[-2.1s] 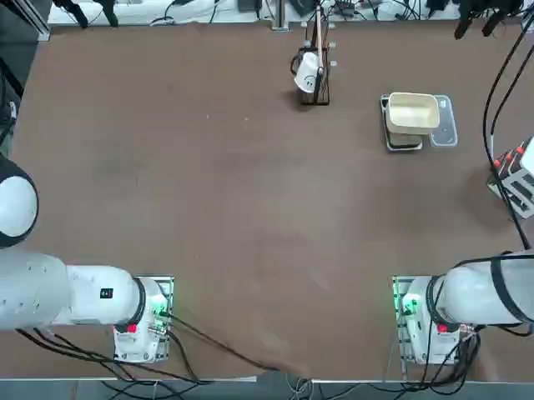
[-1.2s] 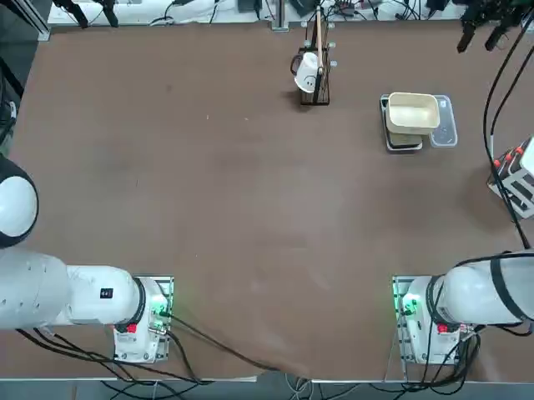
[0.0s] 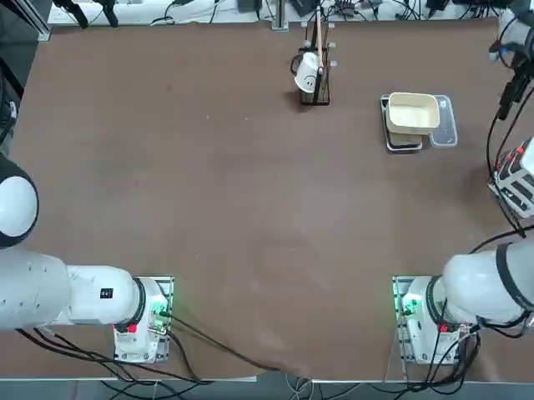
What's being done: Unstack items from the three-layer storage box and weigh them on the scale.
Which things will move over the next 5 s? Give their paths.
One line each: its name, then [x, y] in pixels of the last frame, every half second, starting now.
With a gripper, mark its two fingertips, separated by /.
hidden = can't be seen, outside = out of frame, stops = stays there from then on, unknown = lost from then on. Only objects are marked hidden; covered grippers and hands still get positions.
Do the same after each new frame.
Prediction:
clear drawer with red knob: [527, 171] [527, 171] [527, 171] [527, 171] [527, 171] [527, 171] [527, 171] [527, 171] [526, 167] [518, 153] [508, 139]
right gripper: [501, 118]/[515, 102] [506, 139]/[518, 123] [510, 151]/[519, 138] [512, 155]/[518, 145] [512, 158]/[517, 150] [512, 160]/[516, 155] [512, 161]/[516, 156] [512, 160]/[516, 155] [510, 155]/[513, 150] [498, 140]/[502, 135] [483, 127]/[487, 122]

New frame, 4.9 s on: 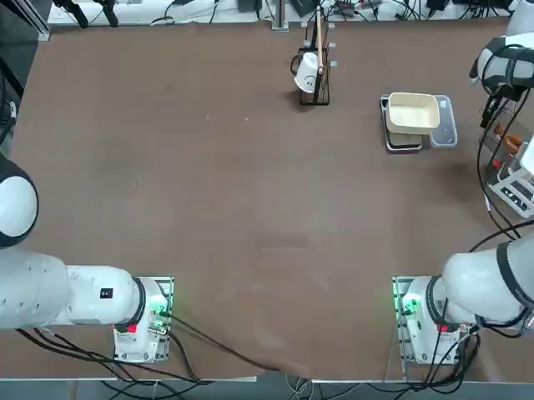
brown toy shrimp: [508, 138] [506, 136] [506, 136] [506, 136] [506, 136] [506, 136] [506, 136] [506, 136] [508, 128] [510, 109] [467, 95]
right gripper: [484, 127]/[488, 123] [481, 125]/[486, 119] [489, 120]/[495, 110] [504, 119]/[512, 106] [504, 133]/[512, 119] [499, 139]/[508, 127] [496, 142]/[504, 131] [495, 142]/[501, 134] [496, 133]/[502, 125] [496, 112]/[502, 104] [455, 93]/[461, 87]

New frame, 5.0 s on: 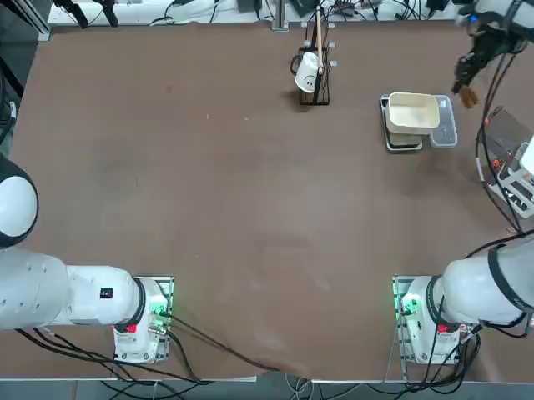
clear drawer with red knob: [506, 137] [506, 137] [506, 137] [506, 137] [506, 137] [506, 137] [508, 139] [515, 149] [523, 161] [527, 171] [527, 171]
brown toy shrimp: [467, 95] [431, 107] [419, 112] [411, 115] stops
right gripper: [455, 93]/[461, 87] [421, 103]/[429, 98] [411, 105]/[421, 100] [412, 102]/[430, 97] [451, 107]/[460, 99] [471, 127]/[479, 118] [481, 134]/[487, 124] [492, 143]/[498, 133] [503, 152]/[509, 143] [511, 159]/[516, 151] [507, 154]/[513, 145]

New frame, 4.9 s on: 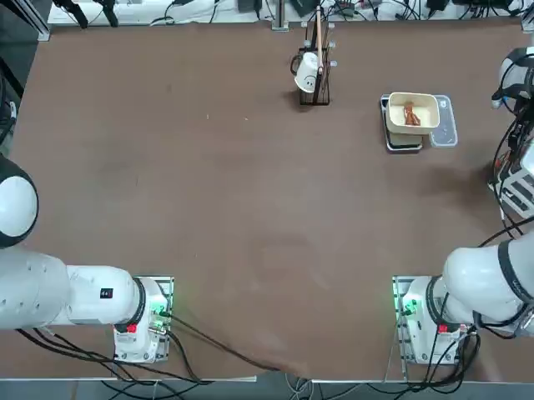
clear drawer with red knob: [516, 176] [516, 176] [516, 176] [516, 176] [516, 176] [516, 176] [516, 176] [516, 176] [515, 174] [510, 166] [503, 156]
right gripper: [511, 158]/[516, 150] [496, 141]/[504, 132] [495, 141]/[504, 130] [497, 152]/[506, 140] [501, 163]/[509, 152] [501, 166]/[507, 157] [502, 165]/[507, 159] [502, 165]/[506, 159] [501, 163]/[505, 157] [493, 156]/[497, 150] [481, 148]/[485, 142]

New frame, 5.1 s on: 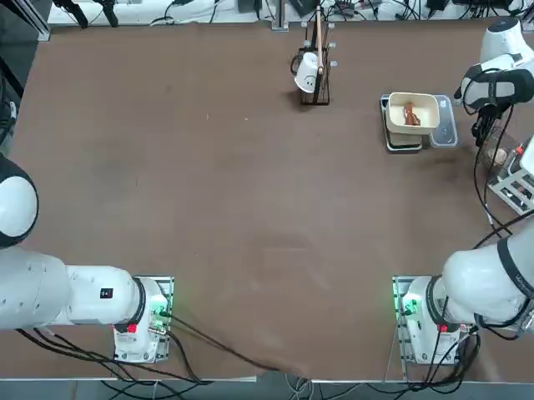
right gripper: [478, 146]/[482, 140] [477, 144]/[481, 139] [476, 142]/[480, 137] [475, 142]/[479, 137] [473, 140]/[479, 135] [469, 138]/[478, 132] [480, 134]/[489, 126] [492, 138]/[501, 128] [494, 149]/[505, 137] [491, 155]/[502, 142] [488, 154]/[500, 143]

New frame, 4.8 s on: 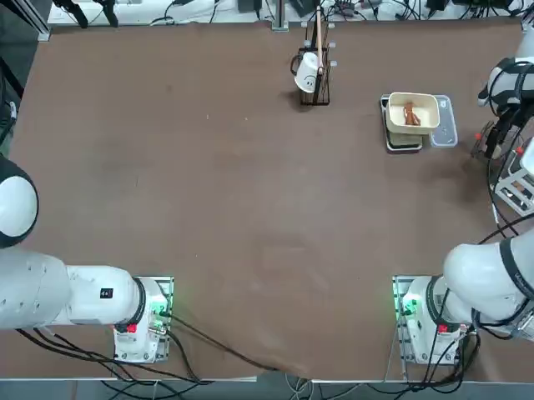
clear drawer with red knob: [496, 148] [496, 148] [496, 148] [496, 148] [496, 148] [496, 148] [496, 148] [496, 148] [496, 148] [499, 152] [504, 158]
small beige toy food: [493, 151] [494, 144] [495, 137] [496, 130] [457, 109] [430, 103] [424, 111] [426, 115] stops
right gripper: [488, 157]/[500, 146] [489, 150]/[500, 139] [489, 143]/[500, 133] [490, 136]/[500, 127] [451, 114]/[463, 105] [424, 106]/[437, 98] [420, 107]/[437, 101] [439, 109]/[456, 102] [458, 124]/[470, 114] [466, 140]/[476, 129] [477, 149]/[486, 139]

